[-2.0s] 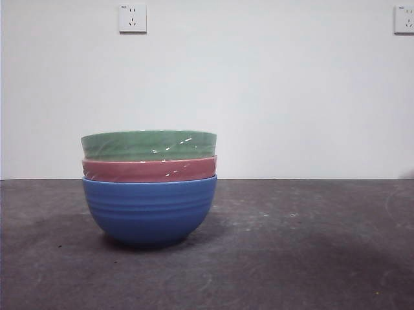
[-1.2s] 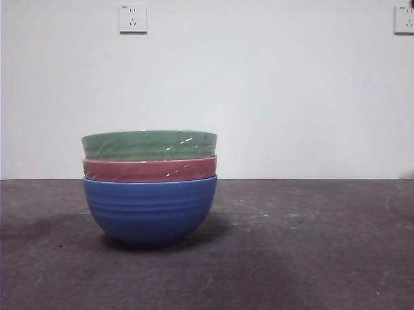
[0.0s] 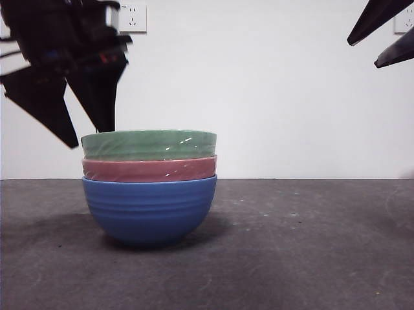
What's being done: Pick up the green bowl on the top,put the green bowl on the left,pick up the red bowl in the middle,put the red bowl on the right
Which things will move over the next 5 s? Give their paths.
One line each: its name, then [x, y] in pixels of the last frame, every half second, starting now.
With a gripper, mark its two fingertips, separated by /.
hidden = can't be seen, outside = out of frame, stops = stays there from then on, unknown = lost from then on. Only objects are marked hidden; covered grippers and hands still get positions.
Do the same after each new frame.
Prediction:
green bowl: [149, 165] [148, 164] [147, 97] [43, 62] [9, 183] [12, 237] [10, 238] stops
red bowl: [150, 189] [150, 188] [161, 191] [161, 191] [161, 191] [161, 191] [161, 191] [162, 187] [163, 181] [216, 112] [281, 135]
blue bowl: [150, 209] [152, 209] [161, 211] stops
left gripper: [74, 146]/[107, 141] [93, 146]/[99, 148] [100, 77]/[107, 77] outside outside outside outside outside outside outside outside
right gripper: [349, 43]/[376, 65] [349, 43]/[376, 65] [349, 43]/[376, 65] [349, 43]/[376, 65] [348, 41]/[375, 63] [320, 34]/[349, 59] [237, 80]/[270, 97] [199, 144]/[224, 145] [208, 150]/[218, 149] [260, 84]/[265, 82] [323, 112]/[327, 110]

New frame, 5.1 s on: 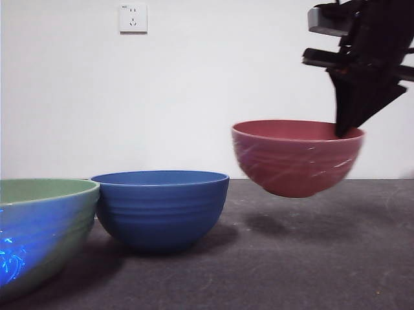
red bowl: [298, 157] [296, 205] stops
right gripper: [340, 136]/[344, 134] [328, 170]/[343, 170] outside outside outside outside outside outside outside outside outside

